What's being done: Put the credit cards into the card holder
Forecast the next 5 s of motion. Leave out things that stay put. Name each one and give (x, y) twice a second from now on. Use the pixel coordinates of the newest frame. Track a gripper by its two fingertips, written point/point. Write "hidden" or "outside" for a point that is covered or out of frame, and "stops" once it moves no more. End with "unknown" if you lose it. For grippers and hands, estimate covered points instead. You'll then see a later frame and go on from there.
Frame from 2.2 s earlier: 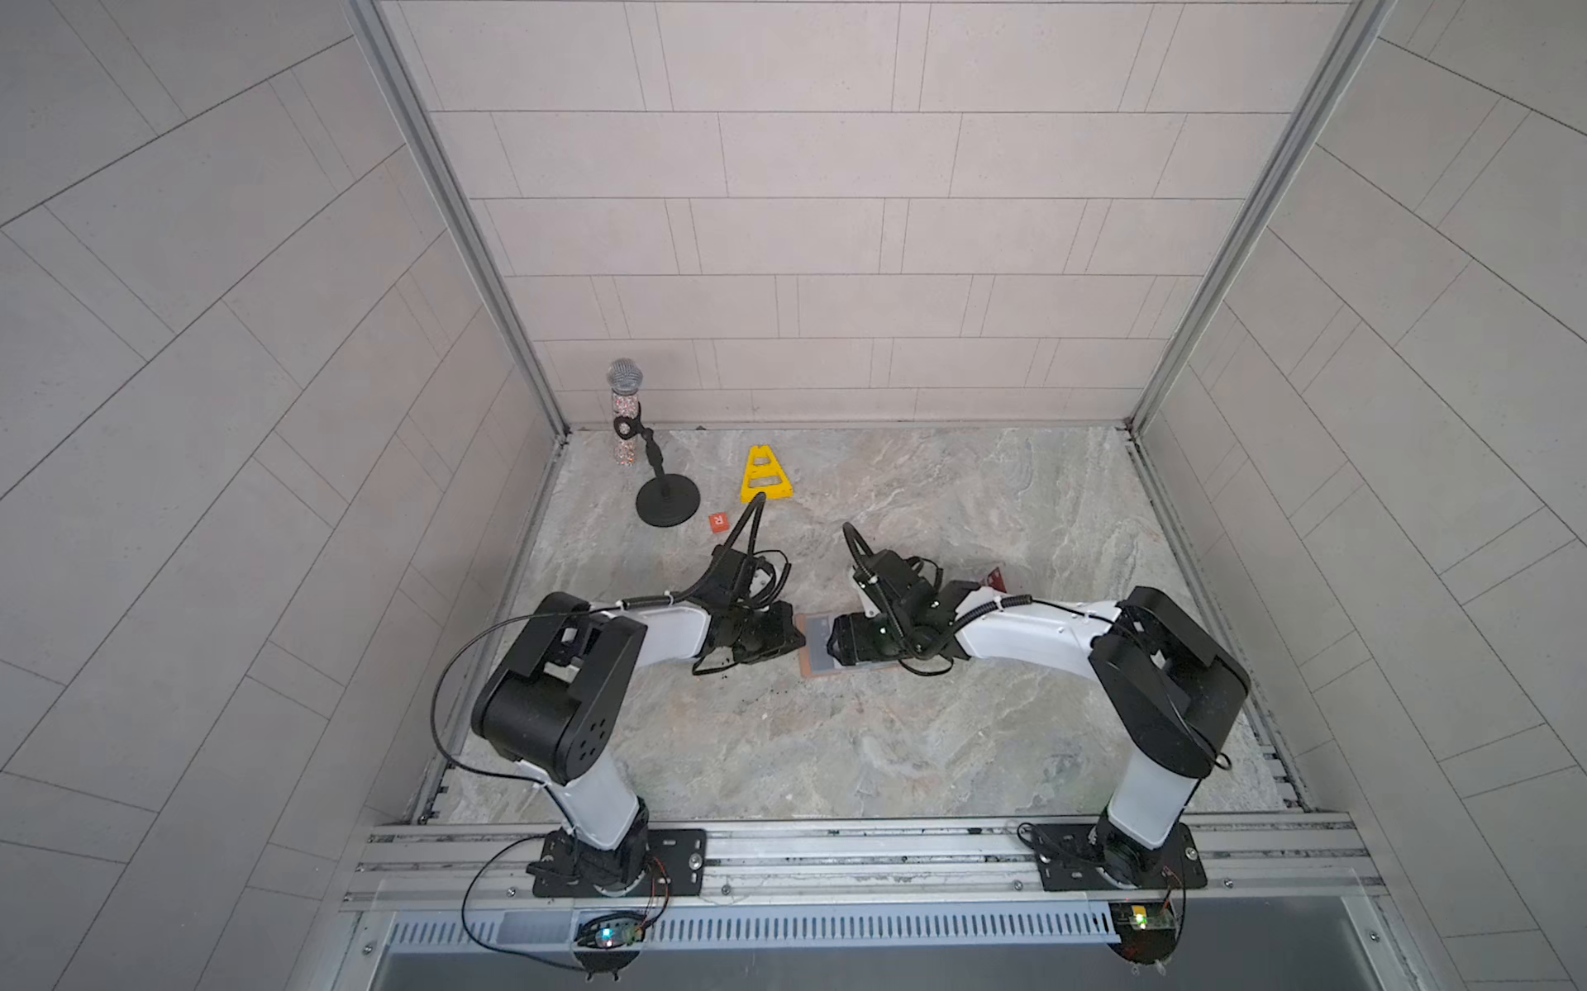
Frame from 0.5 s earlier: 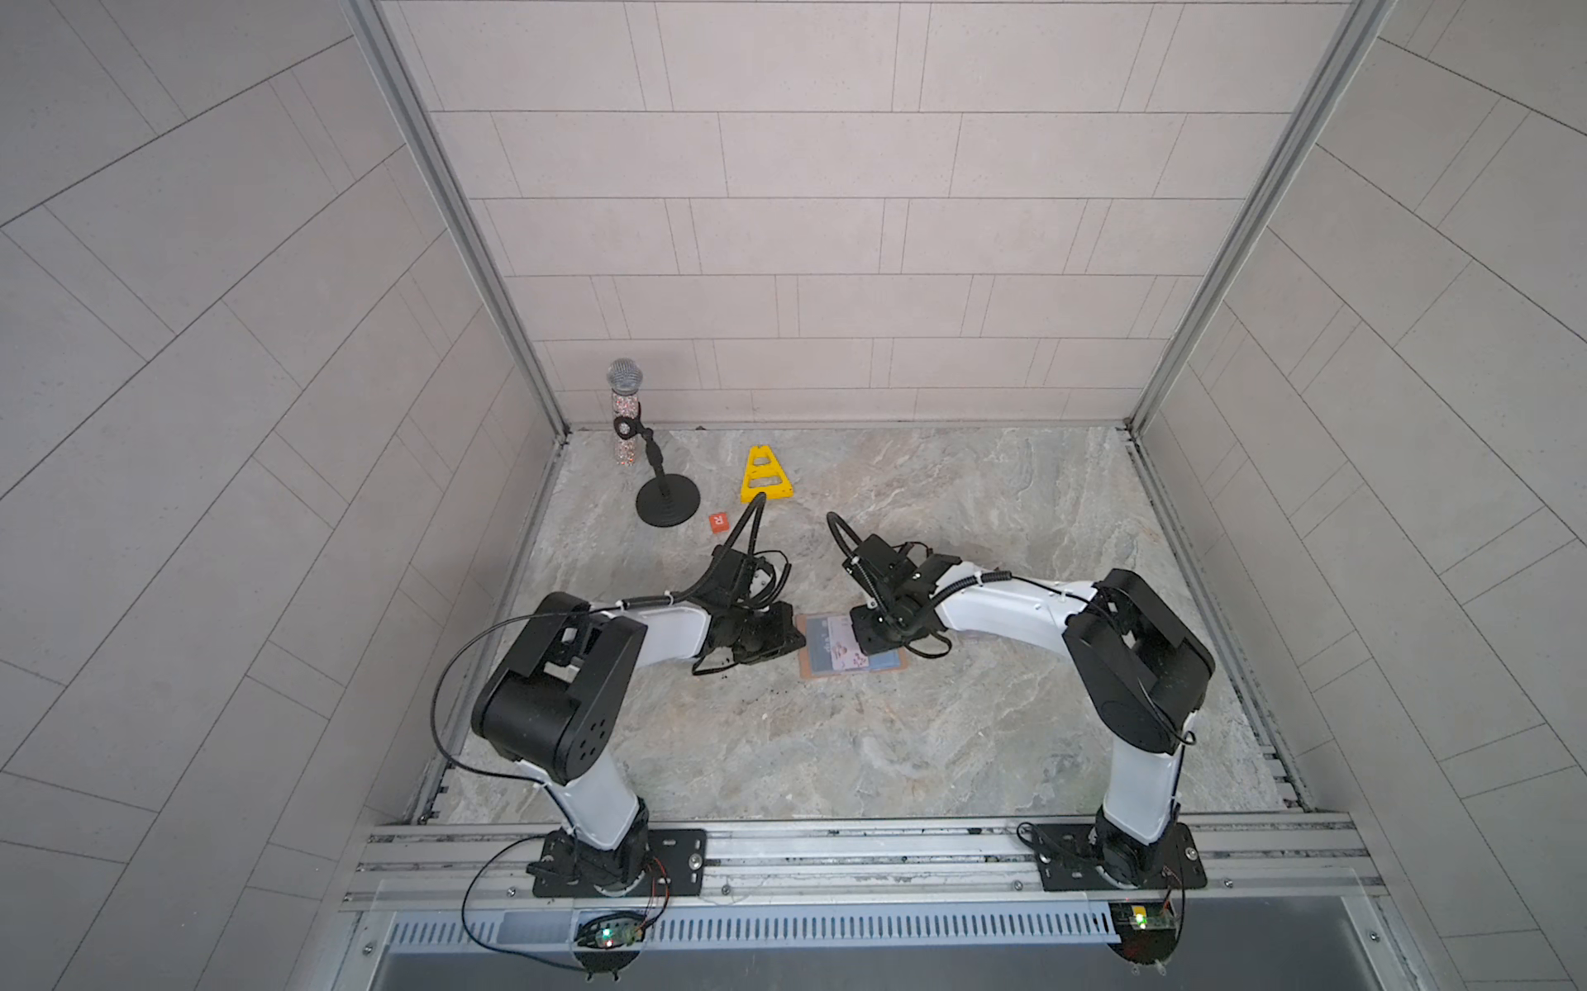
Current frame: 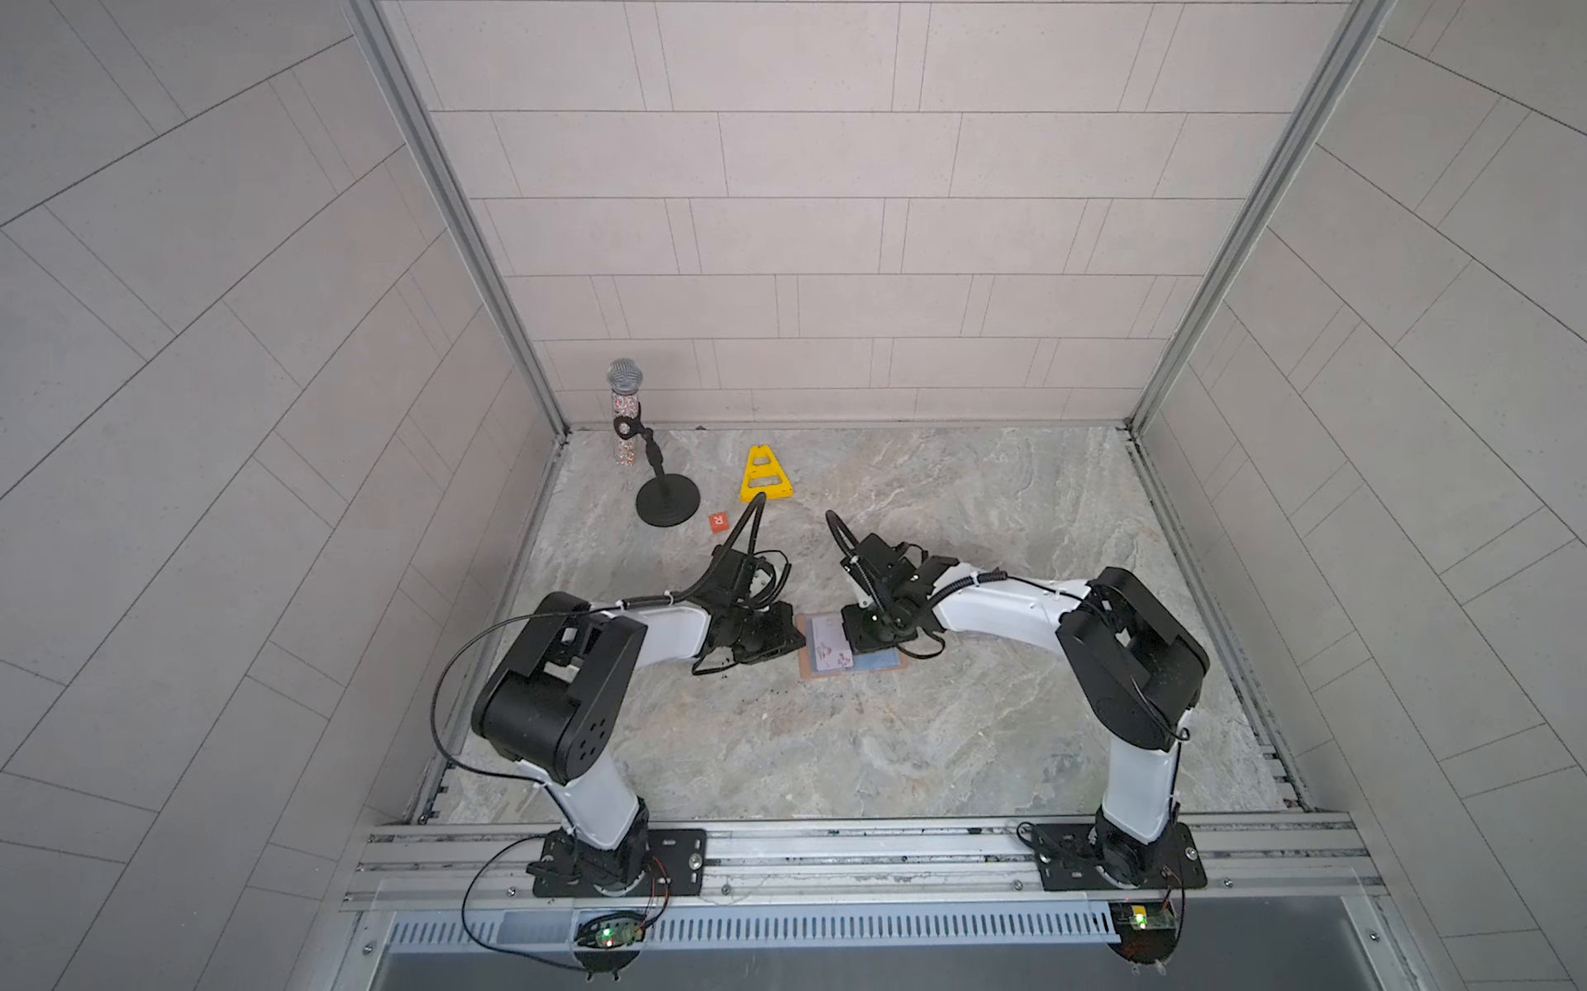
left gripper: (806, 644)/(801, 637) (806, 644)/(801, 637) (804, 638)/(801, 628) (842, 633)/(839, 623) (850, 640)/(846, 631) stops
right gripper: (853, 652)/(848, 637) (848, 652)/(846, 639) (869, 639)/(864, 629) (877, 647)/(872, 637) stops

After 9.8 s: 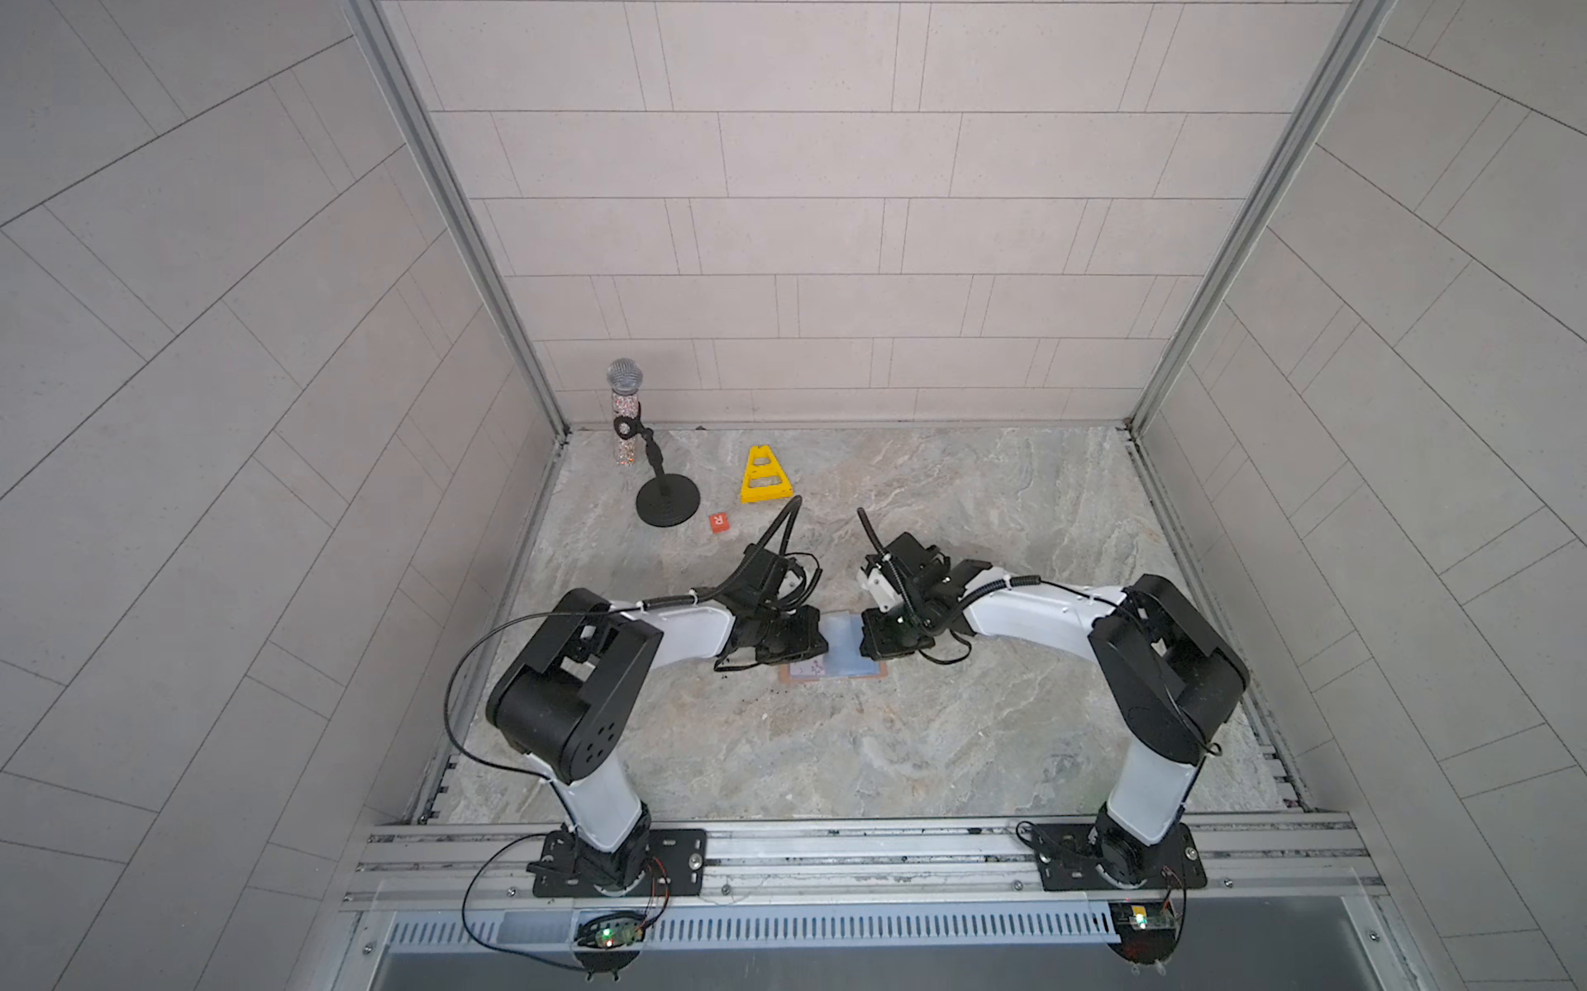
left gripper: (828, 649)/(823, 639) (831, 649)/(826, 639) (812, 638)/(816, 621) (794, 639)/(802, 619) (795, 650)/(796, 637) (807, 646)/(804, 636) (862, 610)/(861, 599) (936, 591)/(934, 581) (967, 592)/(965, 582) stops
right gripper: (863, 654)/(860, 647) (858, 654)/(853, 647) (830, 656)/(827, 648) (808, 658)/(807, 651) (804, 657)/(804, 650) (859, 610)/(857, 601) (968, 581)/(964, 569) (1008, 584)/(1003, 573) (1002, 592)/(997, 582) stops

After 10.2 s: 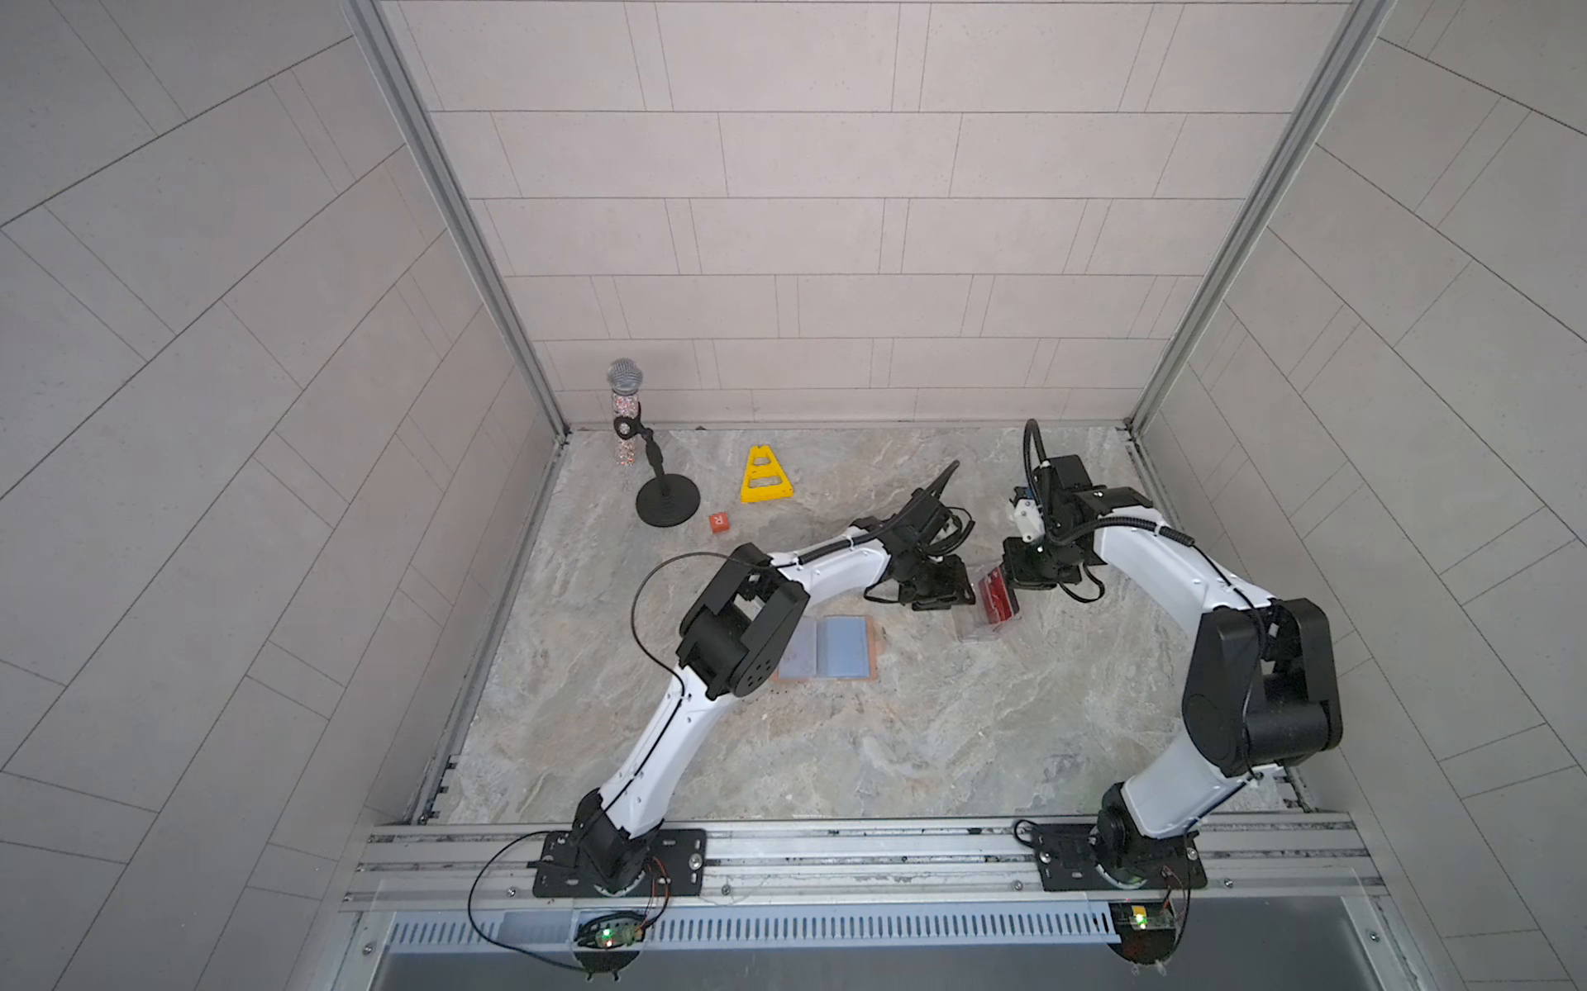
black credit card: (1007, 590) (1019, 570) (1023, 553) (981, 557) (900, 602) (850, 632) (838, 642) (833, 643) stops
left gripper: (975, 602)/(969, 592) (983, 591)/(979, 581) (976, 579)/(975, 568) (898, 578)/(901, 563) (776, 629)/(779, 614) (786, 644)/(786, 632) stops
right gripper: (1009, 585)/(1007, 577) (1023, 565)/(1022, 558) (1029, 549)/(1029, 542) (991, 553)/(991, 546) (913, 595)/(913, 587) (863, 622)/(863, 614) (848, 634)/(848, 627) (843, 636)/(843, 630) stops

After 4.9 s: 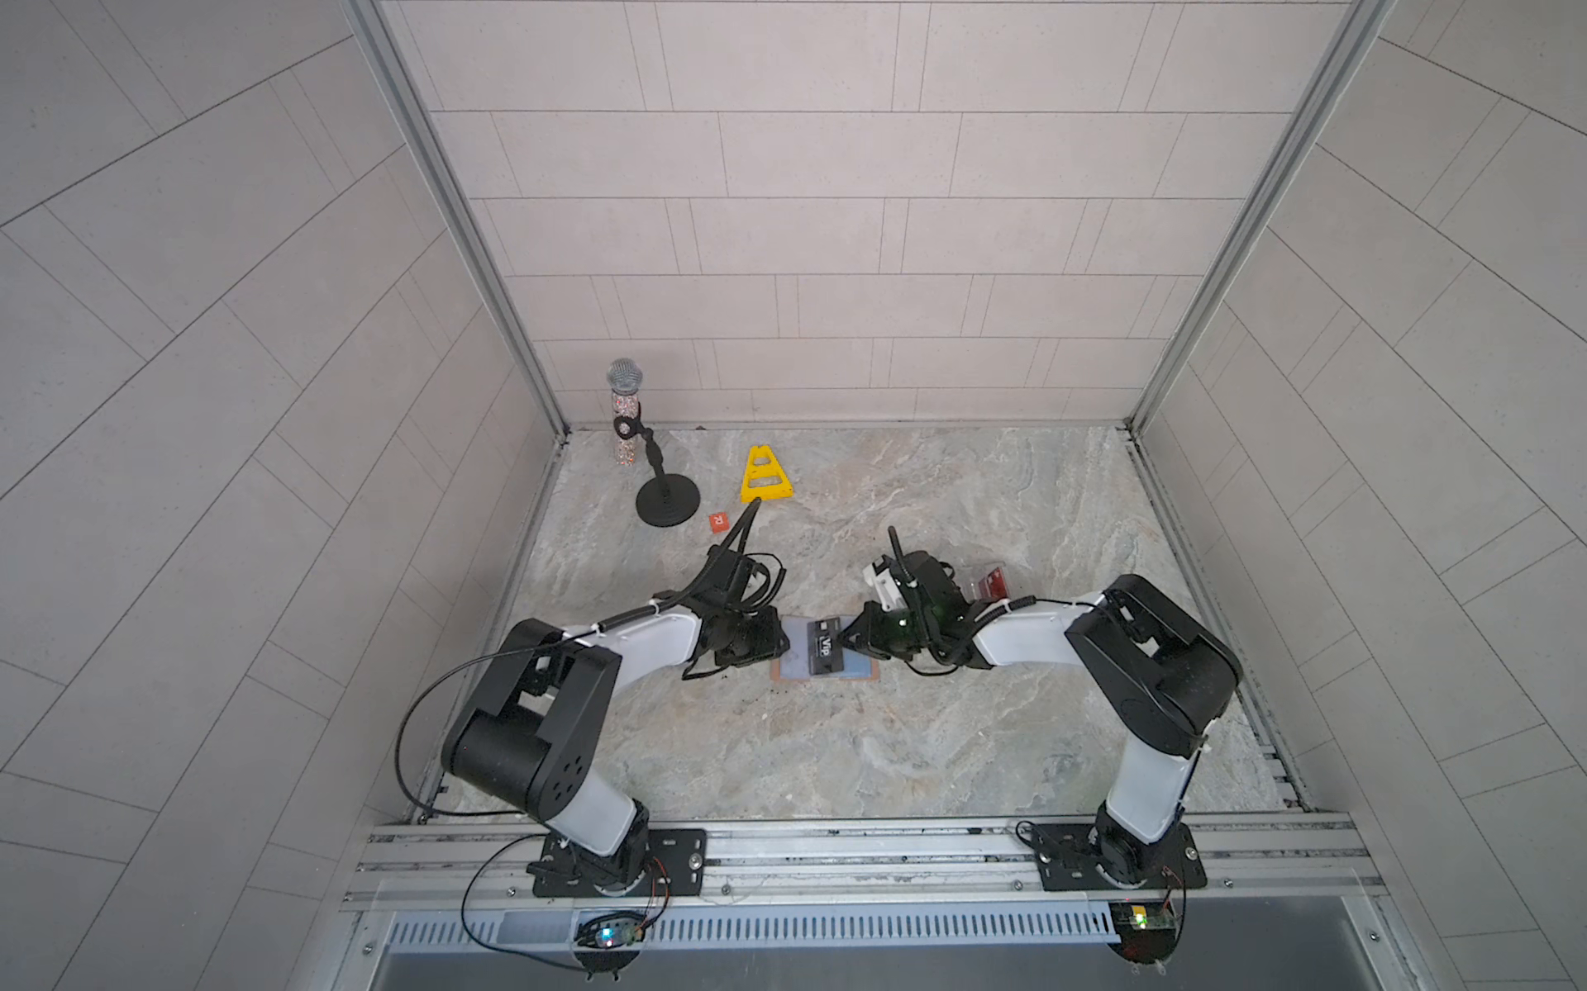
right gripper: (836, 642)/(836, 634) (833, 647)/(833, 639) (823, 649)/(823, 639) (839, 651)/(836, 641) (842, 658)/(838, 647) (831, 665)/(829, 653) (827, 665)/(823, 653) (838, 659)/(832, 647) (858, 650)/(852, 639) (879, 641)/(871, 631) (885, 645)/(877, 635)

